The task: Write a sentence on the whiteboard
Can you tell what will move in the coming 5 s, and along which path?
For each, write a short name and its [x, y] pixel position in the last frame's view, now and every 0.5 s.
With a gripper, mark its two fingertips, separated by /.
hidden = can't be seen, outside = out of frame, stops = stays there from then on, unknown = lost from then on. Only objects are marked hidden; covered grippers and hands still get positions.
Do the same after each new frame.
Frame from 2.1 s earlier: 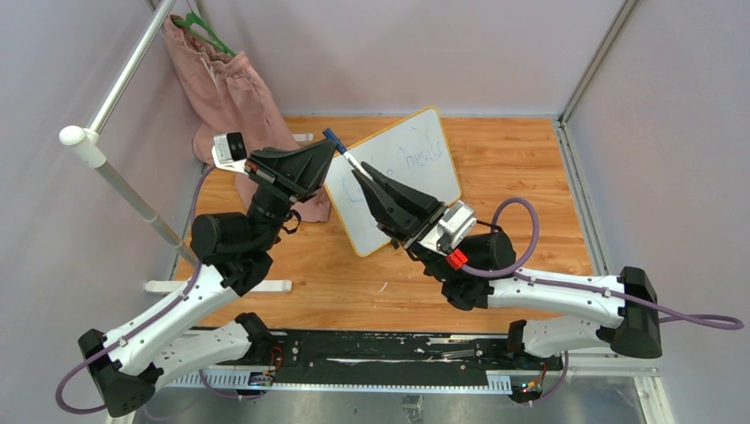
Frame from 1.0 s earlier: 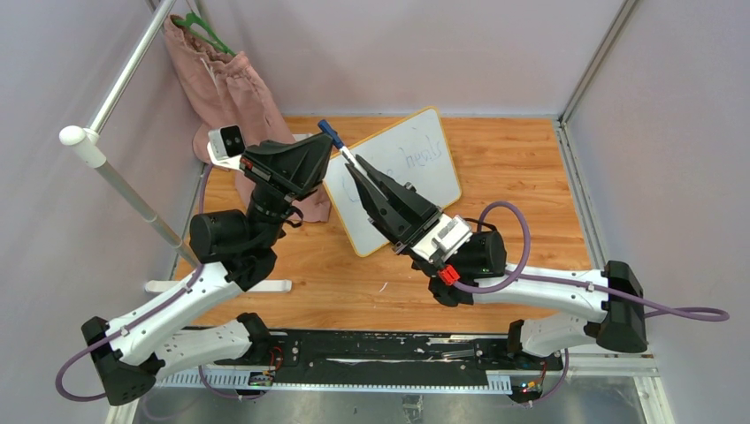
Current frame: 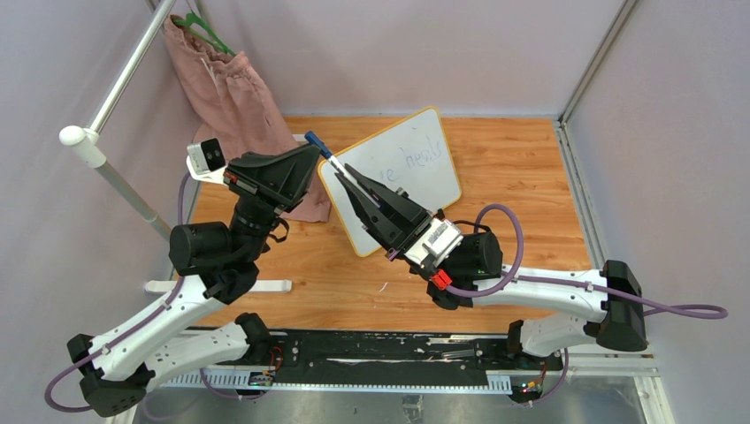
white marker with blue cap: [340, 167] [333, 172] [330, 177] [340, 178] [344, 179] [343, 179] [345, 178] [345, 174] [341, 170] [338, 166] [336, 192]
robot's left gripper: [326, 145]/[323, 146] [339, 154]/[335, 158] [337, 152]/[326, 164] [326, 149]/[319, 157] [328, 143]/[324, 149] [329, 145]/[327, 147] [333, 143]/[332, 144] [336, 141]/[335, 141] [333, 138]/[331, 138] [332, 132]/[330, 133] [317, 153]/[316, 153]
robot's right gripper: [339, 171]/[342, 167] [332, 175]/[335, 172] [328, 180]/[331, 177] [346, 179]/[349, 176] [343, 183]/[346, 179] [341, 184]/[344, 181] [342, 181]/[345, 177] [342, 175]/[345, 171] [338, 168]/[342, 165] [335, 162]/[339, 159] [325, 190]/[333, 179]

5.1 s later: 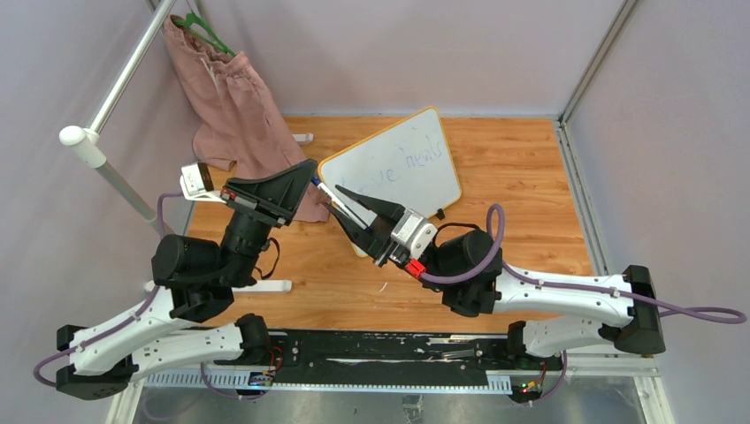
white marker with blue cap: [335, 199] [325, 212] [336, 239] [340, 245] [343, 252] [401, 225] [458, 225] [478, 249] stops
robot's left gripper: [317, 160]/[317, 160] [306, 175]/[306, 174] [326, 198]/[327, 199] [337, 210]/[339, 211] [340, 212]/[342, 214] [329, 212]/[351, 223] [280, 202]/[319, 209] [273, 215]/[313, 226] stops
robot's right gripper: [323, 201]/[333, 186] [351, 238]/[375, 198] [359, 239]/[379, 202] [342, 248]/[356, 224] [335, 250]/[342, 238] [364, 240]/[365, 238] [471, 219]/[473, 219] [480, 249]/[483, 249] [475, 254]/[477, 254] stops

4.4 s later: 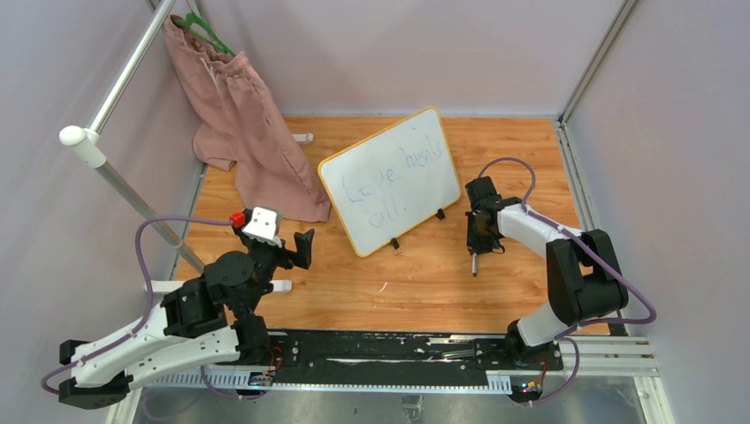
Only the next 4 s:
robot's left gripper: [273, 215]/[313, 227] [273, 215]/[313, 227] [273, 215]/[313, 227] [273, 215]/[313, 227] [278, 216]/[317, 228] [295, 215]/[335, 220] [297, 216]/[335, 214] [237, 137]/[283, 144] [294, 98]/[342, 106]
robot's right gripper: [474, 252]/[476, 252] [474, 252]/[476, 252] [471, 251]/[478, 252] [470, 253]/[481, 254] [482, 225]/[493, 227] [471, 205]/[488, 202] [439, 153]/[479, 154] [467, 111]/[517, 109] [440, 116]/[492, 106]

